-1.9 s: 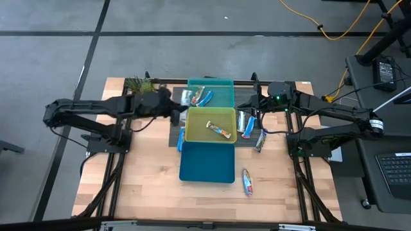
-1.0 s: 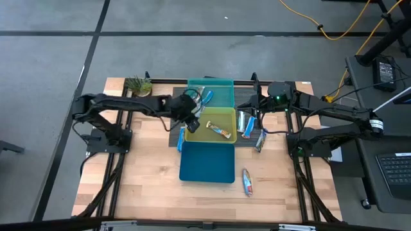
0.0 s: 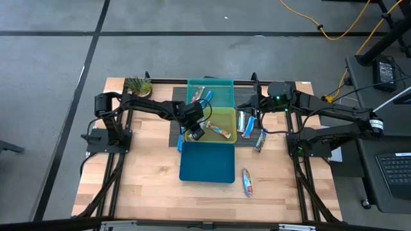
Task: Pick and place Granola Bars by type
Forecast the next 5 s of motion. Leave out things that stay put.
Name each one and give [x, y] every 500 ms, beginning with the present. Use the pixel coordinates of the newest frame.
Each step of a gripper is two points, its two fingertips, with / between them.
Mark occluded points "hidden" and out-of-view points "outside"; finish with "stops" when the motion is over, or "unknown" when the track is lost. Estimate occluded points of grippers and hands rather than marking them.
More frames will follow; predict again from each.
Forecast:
light blue granola bar: [181, 139] [181, 139] [181, 139] [181, 139] [181, 139] [181, 139] [181, 139] [181, 139] [179, 135] [176, 131] [179, 129]
robot's left gripper: [199, 129]/[200, 131] [202, 119]/[204, 122] [176, 114]/[179, 117] [173, 126]/[176, 129] [176, 131]/[179, 134] [181, 137]/[183, 140] [182, 137]/[185, 140] [183, 139]/[183, 139] [180, 134]/[180, 134] [175, 129]/[175, 129] [175, 128]/[175, 128]

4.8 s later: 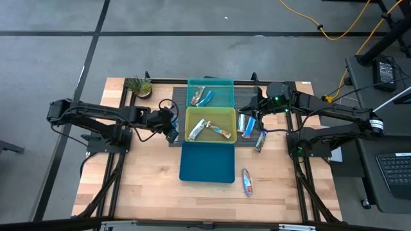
light blue granola bar: [176, 130] [183, 129] [192, 124] [197, 121] [199, 142] [200, 162] [198, 159] [197, 157] stops
robot's left gripper: [175, 128]/[175, 128] [176, 128]/[176, 128] [191, 122]/[191, 122] [196, 119]/[196, 119] [203, 135]/[203, 135] [200, 161]/[200, 161] [201, 161]/[201, 161] [195, 156]/[195, 157] [193, 150]/[192, 154] [189, 110]/[191, 115] [156, 64]/[160, 67]
robot's right gripper: [239, 113]/[239, 111] [239, 113]/[239, 111] [239, 113]/[239, 111] [239, 113]/[239, 111] [239, 113]/[239, 111] [238, 111]/[238, 109] [238, 111]/[238, 109] [242, 115]/[242, 113] [243, 116]/[244, 115] [247, 112]/[248, 110] [255, 121]/[262, 116]

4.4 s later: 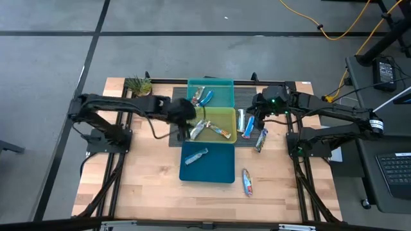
silver and dark blue granola bar: [261, 141] [261, 141] [261, 141] [261, 141] [259, 140] [254, 136] [245, 129] [236, 125] [229, 128] [224, 145] [219, 156]
robot's left gripper: [193, 121]/[193, 126] [162, 69]/[167, 73] [158, 58]/[162, 61] [163, 57]/[166, 60] [163, 57]/[166, 60] [163, 57]/[166, 60] [163, 57]/[166, 60] [163, 58]/[166, 60] [165, 60]/[167, 63] stops
robot's right gripper: [247, 112]/[247, 110] [253, 120]/[259, 115] [259, 125]/[269, 123] [258, 136]/[268, 135] [261, 137]/[266, 136] [258, 135]/[258, 135] [251, 118]/[251, 117] [244, 116]/[244, 116] [223, 119]/[223, 118] [220, 141]/[220, 141] [216, 153]/[216, 153]

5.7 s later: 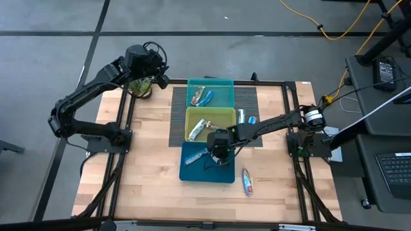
blue and white granola bar with red end: [247, 182] [247, 182] [247, 182] [247, 182] [247, 182] [247, 182] [248, 182] [249, 177] [246, 144] [238, 110] [233, 84]
robot's right gripper: [215, 156]/[215, 154] [223, 152]/[225, 147] [243, 163]/[246, 159] [245, 169]/[252, 164] [244, 175]/[256, 170] [243, 180]/[255, 174] [244, 180]/[251, 176] [248, 177]/[249, 176] [248, 138]/[248, 138] [240, 112]/[241, 111] [230, 78]/[230, 78]

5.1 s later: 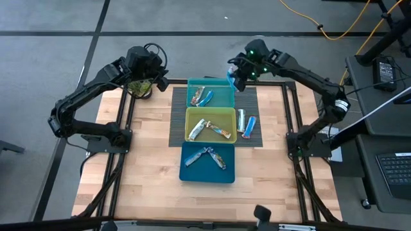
blue and white granola bar with red end: [232, 79] [226, 85] [222, 90] [222, 92] stops
robot's right gripper: [231, 76]/[231, 76] [220, 77]/[221, 77] [220, 90]/[220, 90] [218, 92]/[218, 91] [218, 92]/[218, 91] [219, 92]/[220, 89] [229, 89]/[231, 86] [251, 98]/[253, 96] [257, 105]/[261, 104] [248, 119]/[259, 119] [248, 122]/[258, 123]

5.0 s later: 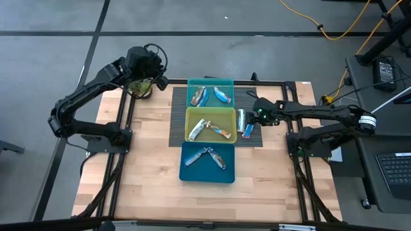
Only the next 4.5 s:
blue granola bar with red end: [249, 127] [249, 127] [249, 127] [249, 122] [246, 108] [237, 88] [224, 85] [215, 90] [214, 94] [213, 96]
robot's right gripper: [248, 122]/[258, 123] [245, 125]/[254, 125] [247, 126]/[252, 126] [248, 122]/[250, 122] [244, 108]/[246, 107] [236, 83]/[237, 82] [225, 83]/[226, 82] [212, 92]/[212, 91] [212, 94]/[213, 92] [214, 89]/[217, 84]

